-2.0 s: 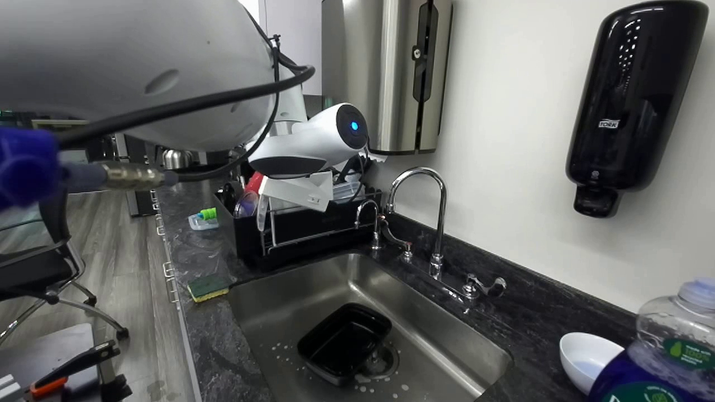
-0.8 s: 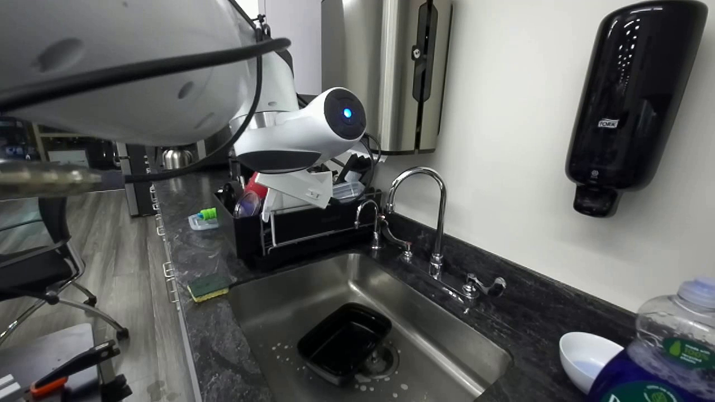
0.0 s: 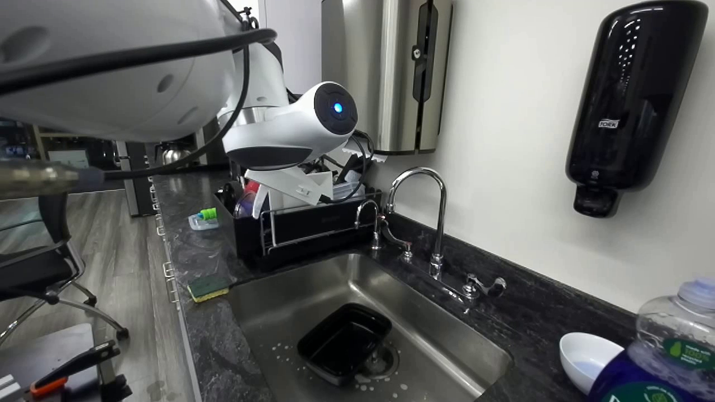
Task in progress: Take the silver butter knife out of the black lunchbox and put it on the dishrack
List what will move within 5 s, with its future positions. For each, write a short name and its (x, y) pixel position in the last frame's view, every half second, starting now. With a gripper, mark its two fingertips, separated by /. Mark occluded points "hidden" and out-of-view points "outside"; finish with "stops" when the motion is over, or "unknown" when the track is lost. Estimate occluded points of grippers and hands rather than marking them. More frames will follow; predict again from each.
silver butter knife: (261, 194) (261, 194) (261, 183) (254, 170) (241, 166) (240, 175) hidden hidden hidden hidden hidden
gripper: (282, 160)/(277, 158) (282, 160)/(277, 158) (282, 159)/(277, 157) (272, 127)/(267, 125) (254, 117)/(248, 115) (241, 118)/(235, 117) (241, 131)/(235, 129) (243, 137)/(237, 136) (245, 140)/(239, 140) (247, 148)/(242, 147) (247, 153)/(242, 152)

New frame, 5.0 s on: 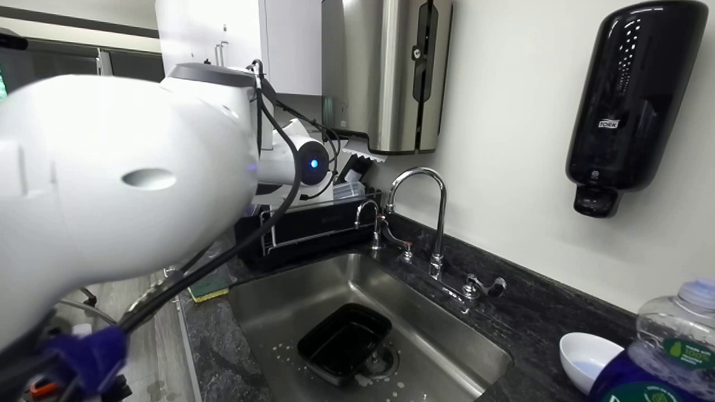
gripper: (247, 153)/(242, 152) (247, 158)/(241, 157) (248, 163)/(242, 163) (249, 166)/(244, 166) (247, 170)/(242, 170) (247, 173)/(241, 172) (247, 176)/(242, 175) (248, 178)/(241, 177) (255, 181)/(229, 179) (268, 182)/(232, 180) (284, 180)/(248, 177)

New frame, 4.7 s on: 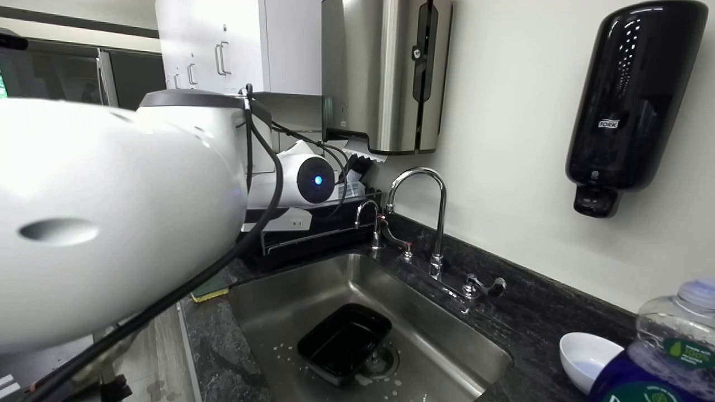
gripper: (273, 182)/(237, 180) (288, 180)/(252, 177) (292, 180)/(256, 176) (294, 177)/(257, 174) (299, 175)/(262, 175) (300, 174)/(262, 177) (298, 175)/(260, 178) (296, 180)/(258, 185) (296, 182)/(259, 188) (304, 185)/(266, 191) (309, 189)/(270, 194)

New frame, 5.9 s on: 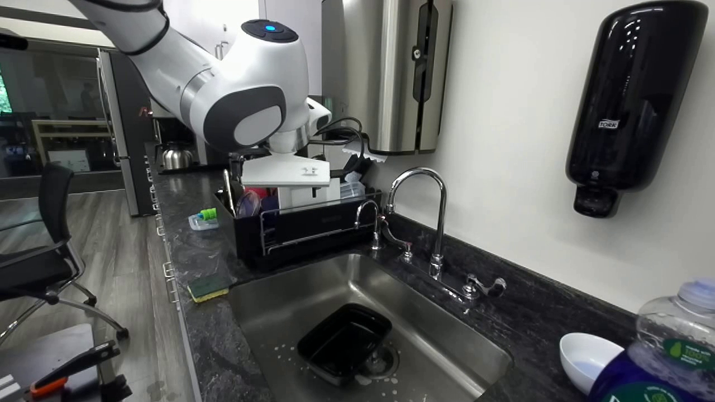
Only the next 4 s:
gripper: (315, 192)/(275, 193) (315, 193)/(275, 193) (317, 194)/(277, 193) (334, 189)/(296, 188) (338, 195)/(302, 196) (346, 208)/(312, 209) (350, 211)/(317, 211) stops

